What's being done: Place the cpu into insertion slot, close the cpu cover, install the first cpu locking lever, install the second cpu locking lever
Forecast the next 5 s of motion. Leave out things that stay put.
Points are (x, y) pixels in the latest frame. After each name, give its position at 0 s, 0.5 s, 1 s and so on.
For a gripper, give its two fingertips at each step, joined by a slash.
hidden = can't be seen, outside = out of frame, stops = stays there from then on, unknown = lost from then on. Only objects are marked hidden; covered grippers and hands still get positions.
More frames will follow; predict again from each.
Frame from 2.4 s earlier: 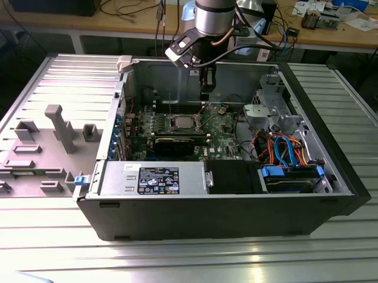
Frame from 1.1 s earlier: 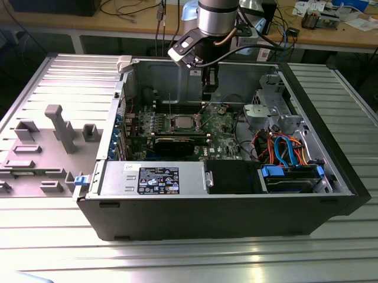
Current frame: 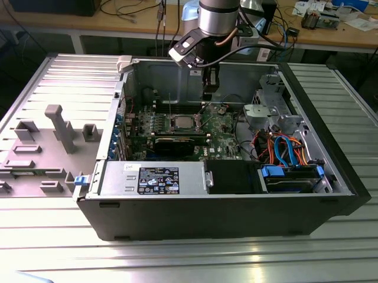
gripper: (206, 99)/(206, 99) (207, 99)/(207, 99) (208, 99)/(208, 99) (208, 99)/(208, 99) (209, 99)/(209, 99) (209, 99)/(209, 99) (209, 99)/(209, 99) (211, 100)/(211, 99) (215, 101)/(215, 100) (217, 102)/(217, 102) (217, 104)/(217, 103)

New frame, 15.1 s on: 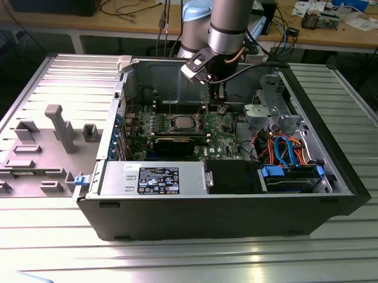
metal CPU cover: (202, 113) (202, 113) (201, 113) (201, 113) (200, 113) (199, 113) (198, 113) (198, 113) (189, 119) (184, 122) (184, 122)
gripper: (212, 110)/(212, 110) (211, 110)/(211, 110) (210, 110)/(210, 110) (209, 110)/(209, 110) (208, 110)/(208, 110) (207, 110)/(207, 110) (205, 110)/(205, 110) (204, 110)/(204, 110) (202, 110)/(202, 110) (200, 110)/(200, 110) (195, 111)/(195, 111)

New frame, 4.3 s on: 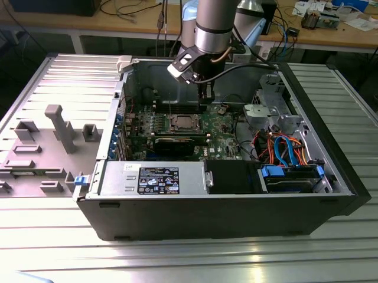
gripper: (201, 110)/(201, 110) (197, 111)/(197, 111) (191, 112)/(191, 112) (185, 112)/(185, 112) (185, 112)/(185, 112) (185, 112)/(185, 112) (185, 112)/(185, 112) (185, 111)/(185, 111) (185, 107)/(185, 107) stops

